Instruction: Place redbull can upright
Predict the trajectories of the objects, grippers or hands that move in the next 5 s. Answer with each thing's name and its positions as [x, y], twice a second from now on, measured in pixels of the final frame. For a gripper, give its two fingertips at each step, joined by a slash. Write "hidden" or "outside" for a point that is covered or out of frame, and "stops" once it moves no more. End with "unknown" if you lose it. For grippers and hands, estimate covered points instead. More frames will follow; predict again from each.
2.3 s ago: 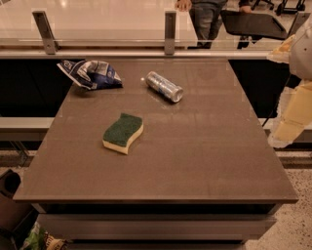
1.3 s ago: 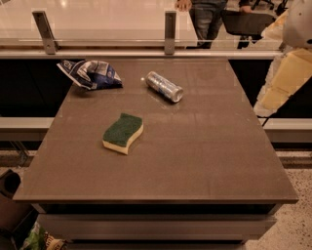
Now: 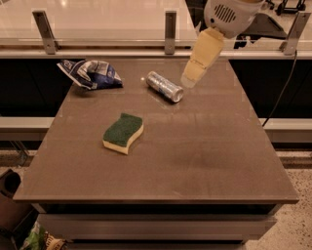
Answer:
robot gripper: [187, 84]/[200, 73] [170, 83]/[190, 69] [164, 85]/[187, 70] [164, 90]/[187, 75] [162, 98]/[186, 83] [152, 99]/[179, 82] [145, 104]/[176, 83] [145, 104]/[180, 80] [148, 99]/[185, 74] [151, 95]/[189, 70] [153, 94]/[186, 77]

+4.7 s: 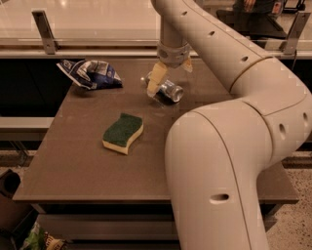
silver and blue Red Bull can: [164, 87] [165, 86] [167, 83] [167, 83] [166, 83] [168, 81] [174, 78] [179, 71] [184, 64] [190, 58] [192, 56]
robot gripper: [151, 94]/[190, 70] [155, 94]/[184, 77] [160, 91]/[177, 80] [160, 91]/[176, 79] [159, 91]/[175, 79] [161, 89]/[176, 78] [167, 86]/[181, 76] [171, 78]/[184, 70] [175, 71]/[186, 63] [181, 64]/[190, 56] [184, 62]/[192, 54]

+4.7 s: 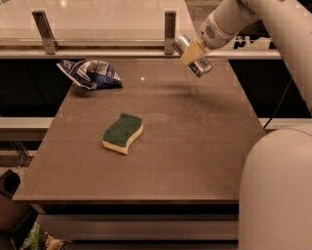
silver and blue Red Bull can: [192, 56] [192, 56] [192, 53] [192, 47] [191, 46] [188, 47] [186, 49] [185, 53] [185, 57] [187, 61] [189, 65]
robot gripper: [184, 62]/[192, 54] [183, 62]/[191, 54] [183, 59]/[191, 51] [184, 53]/[191, 46] [182, 52]/[189, 45] [179, 53]/[186, 46] [178, 55]/[185, 47] [178, 58]/[185, 50] [177, 62]/[185, 54] [179, 66]/[186, 58] [180, 69]/[187, 61]

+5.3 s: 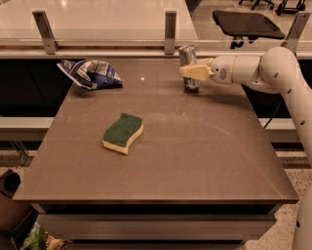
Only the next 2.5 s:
silver and blue Red Bull can: [190, 68] [194, 68] [196, 69] stops
robot gripper: [181, 71]/[188, 63] [185, 71]/[192, 64] [188, 72]/[194, 64] [188, 71]/[194, 64] [186, 74]/[195, 62] [184, 77]/[196, 61]

